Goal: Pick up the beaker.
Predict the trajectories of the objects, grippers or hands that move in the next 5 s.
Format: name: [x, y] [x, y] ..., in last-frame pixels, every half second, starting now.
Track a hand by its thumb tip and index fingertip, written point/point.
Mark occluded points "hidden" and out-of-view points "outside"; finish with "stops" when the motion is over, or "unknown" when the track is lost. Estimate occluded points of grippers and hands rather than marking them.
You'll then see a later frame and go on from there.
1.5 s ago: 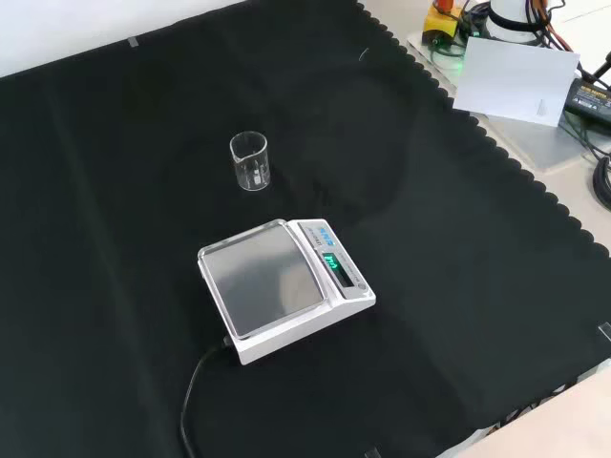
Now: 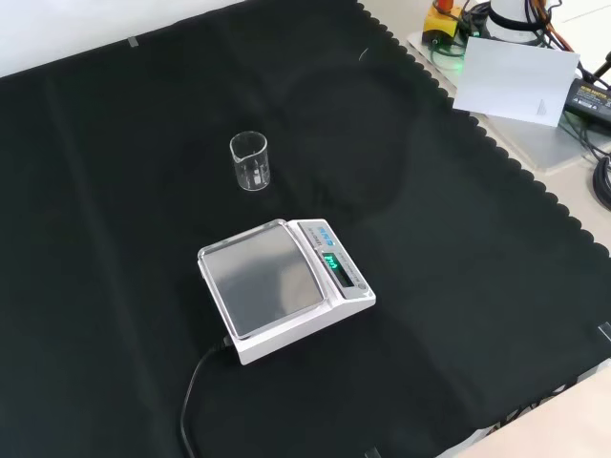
white robot hand: outside outside [328, 18]/[250, 0] [325, 47]/[246, 31] [321, 83]/[240, 70] [317, 119]/[235, 110] [306, 131]/[226, 124] [293, 137]/[216, 132] [301, 154]/[222, 152] [299, 159]/[222, 158] [298, 168]/[222, 167]

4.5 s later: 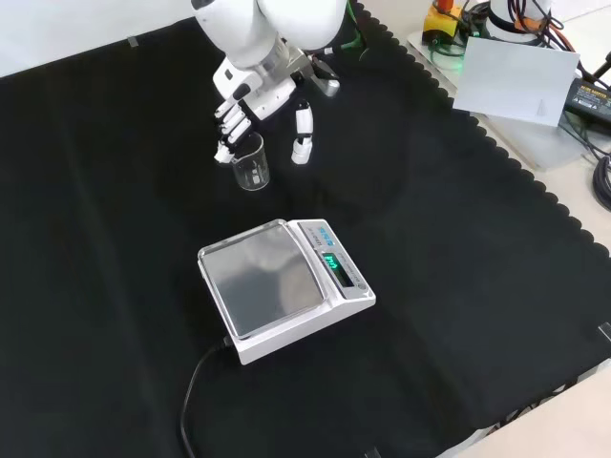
clear glass beaker: [249, 161] [247, 156] [254, 155] [254, 155] [254, 155] [255, 155] [258, 155] [261, 156] [264, 156] [262, 150] [256, 128]
white robot hand: [299, 159]/[222, 158] [298, 168]/[222, 167] [293, 154]/[216, 149] [288, 145]/[210, 137] [291, 154]/[216, 152] [290, 154]/[219, 152] [286, 157]/[226, 158] [283, 159]/[233, 162] [283, 159]/[244, 158] [281, 155]/[243, 153] [277, 133]/[238, 130]

